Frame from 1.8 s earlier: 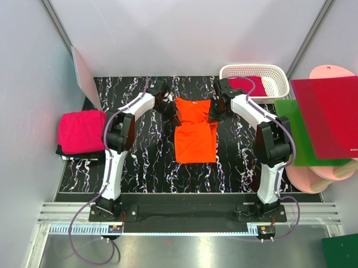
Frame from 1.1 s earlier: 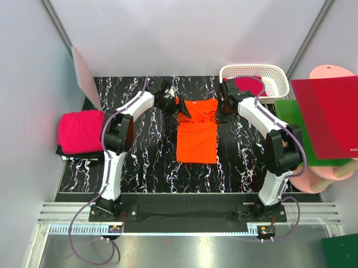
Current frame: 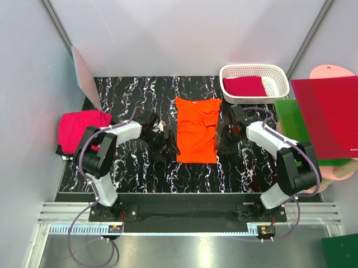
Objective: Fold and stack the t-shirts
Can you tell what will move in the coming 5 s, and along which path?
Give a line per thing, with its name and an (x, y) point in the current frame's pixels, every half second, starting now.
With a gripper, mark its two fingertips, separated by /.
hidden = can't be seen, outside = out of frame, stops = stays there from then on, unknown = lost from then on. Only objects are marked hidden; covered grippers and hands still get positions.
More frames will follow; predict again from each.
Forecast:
orange t-shirt: (197, 131) (197, 131) (197, 130) (196, 130) (200, 139) (201, 132) (201, 130) (203, 127) (204, 123) (205, 120) (205, 120)
robot's left gripper: (166, 161)/(180, 153) (174, 163)/(188, 156) (182, 159)/(184, 158) (181, 159)/(181, 159) (181, 163)/(182, 163) (192, 141)/(192, 141) (192, 128)/(192, 128) (184, 116)/(195, 104) (175, 128)/(187, 117) (196, 134)/(196, 134) (183, 127)/(183, 127)
robot's right gripper: (215, 149)/(221, 152) (213, 157)/(223, 163) (205, 153)/(213, 160) (208, 154)/(208, 154) (212, 162)/(212, 162) (209, 139)/(209, 139) (209, 130)/(209, 130) (212, 124)/(212, 124) (211, 111)/(222, 115) (219, 100)/(219, 100) (211, 126)/(211, 126)

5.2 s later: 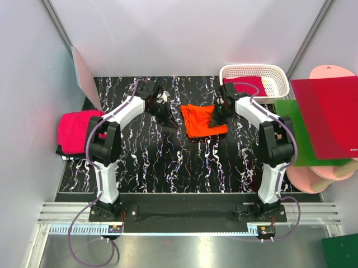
orange t-shirt: (205, 120) (205, 119) (205, 119) (205, 119) (206, 120) (207, 122) (195, 134) (189, 139) (189, 138) (189, 138) (192, 137)
robot's left gripper: (179, 128)/(179, 128) (178, 133)/(178, 133) (178, 132)/(178, 132) (187, 131)/(187, 131) (195, 122)/(197, 120) (209, 129)/(209, 129) (192, 146)/(194, 144) (173, 127)/(187, 120) (161, 134)/(174, 130) (169, 128)/(169, 128) (169, 128)/(169, 128)
robot's right gripper: (209, 127)/(209, 127) (202, 101)/(202, 101) (209, 103)/(209, 103) (209, 97)/(209, 97) (208, 120)/(208, 120) (218, 108)/(218, 108) (217, 112)/(222, 113) (202, 118)/(217, 123) (196, 125)/(207, 130) (197, 127)/(197, 127) (200, 119)/(200, 119)

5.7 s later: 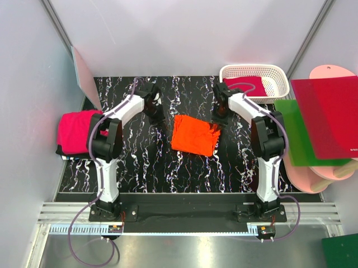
orange t-shirt: (195, 136) (195, 136) (195, 136) (195, 136) (198, 137) (188, 138) (162, 139) (132, 139) (110, 135) (100, 129) (92, 125)
robot's left gripper: (167, 129)/(167, 129) (172, 123)/(172, 123) (184, 136)/(184, 136) (165, 130)/(179, 122) (176, 141)/(190, 134) (185, 144)/(185, 144) (148, 143)/(148, 143) (120, 139)/(121, 139) (100, 134)/(101, 134) (87, 127)/(87, 127) (75, 128)/(76, 127)
robot's right gripper: (211, 129)/(216, 130) (211, 118)/(211, 118) (205, 135)/(205, 135) (204, 129)/(204, 129) (204, 131)/(204, 131) (203, 132)/(203, 132) (197, 112)/(209, 115) (199, 115)/(211, 118) (199, 117)/(211, 119) (200, 120)/(212, 123) (200, 122)/(212, 124)

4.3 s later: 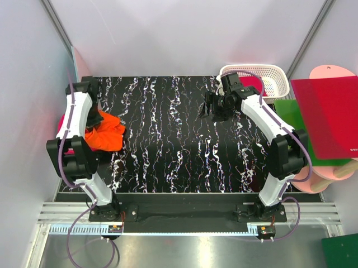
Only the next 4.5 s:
orange t-shirt: (103, 132) (96, 124) (86, 128) (85, 130) (85, 131) (86, 131) (88, 131) (85, 129) (81, 128) (76, 129)
robot's left gripper: (92, 133)/(92, 133) (80, 125)/(81, 125) (66, 136)/(66, 135) (60, 142)/(77, 130) (51, 131)/(68, 115) (107, 129)/(107, 129) (108, 121)/(108, 121) (102, 115)/(102, 115) (107, 106)/(97, 94) (142, 127)/(156, 120)
robot's right gripper: (200, 118)/(211, 121) (200, 121)/(212, 124) (199, 122)/(211, 125) (196, 126)/(208, 128) (193, 128)/(205, 131) (190, 130)/(202, 132) (192, 134)/(204, 137) (192, 134)/(204, 137) (191, 133)/(204, 135) (199, 128)/(212, 129)

